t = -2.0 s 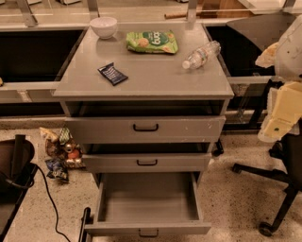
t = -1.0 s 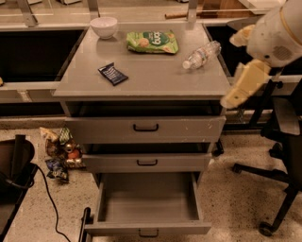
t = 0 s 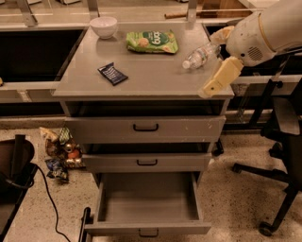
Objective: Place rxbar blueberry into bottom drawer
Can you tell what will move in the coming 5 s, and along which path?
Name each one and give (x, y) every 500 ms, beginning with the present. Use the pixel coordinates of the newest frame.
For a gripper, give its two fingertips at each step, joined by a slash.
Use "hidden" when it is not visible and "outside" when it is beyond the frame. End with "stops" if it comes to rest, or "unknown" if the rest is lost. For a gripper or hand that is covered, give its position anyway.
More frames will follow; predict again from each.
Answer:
robot gripper with yellow fingers: (202, 95)/(211, 38) (184, 85)/(199, 36) (166, 80)/(184, 36) (152, 77)/(172, 38) (136, 75)/(158, 39) (122, 74)/(146, 41) (114, 76)/(139, 43) (107, 78)/(132, 47) (100, 84)/(124, 55) (94, 88)/(119, 60) (95, 85)/(116, 64)

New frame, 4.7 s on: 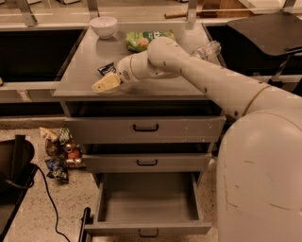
dark blue rxbar blueberry: (113, 74) (113, 74) (107, 78) (107, 71) (106, 68) (105, 68) (104, 67) (98, 85) (94, 96) (102, 113) (113, 139)
robot gripper with yellow fingers: (93, 89)/(118, 61) (96, 83)/(115, 65) (99, 80)/(105, 72) (98, 72)/(104, 65) (98, 69)/(103, 61) (97, 69)/(102, 61) (97, 69)/(101, 60) (90, 87)/(96, 76) (86, 99)/(92, 88) (92, 116)/(98, 105) (102, 142)/(108, 130)

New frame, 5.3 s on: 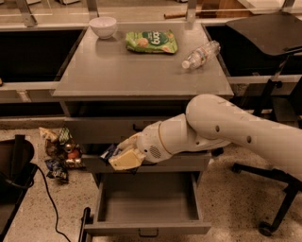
dark blue rxbar blueberry: (120, 159) (126, 167) (133, 175) (138, 193) (138, 200) (140, 205) (146, 215) (149, 215) (153, 212) (161, 208) (167, 205)
robot gripper with yellow fingers: (110, 162)/(116, 150) (117, 169)/(122, 158) (123, 177)/(129, 167) (129, 195)/(134, 185) (130, 202)/(135, 192) (133, 207)/(137, 197) (140, 217)/(144, 207) (144, 217)/(148, 207) (148, 214)/(152, 205) (157, 210)/(160, 202) (162, 206)/(165, 198)

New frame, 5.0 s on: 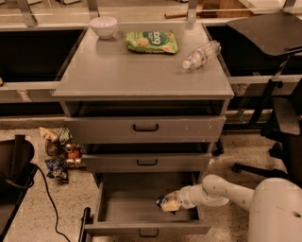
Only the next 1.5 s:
dark blue rxbar blueberry: (167, 205) (169, 200) (171, 198) (171, 201)
robot gripper with yellow fingers: (162, 206)/(165, 198) (165, 202)/(168, 194) (167, 199)/(170, 192) (167, 201)/(171, 191)

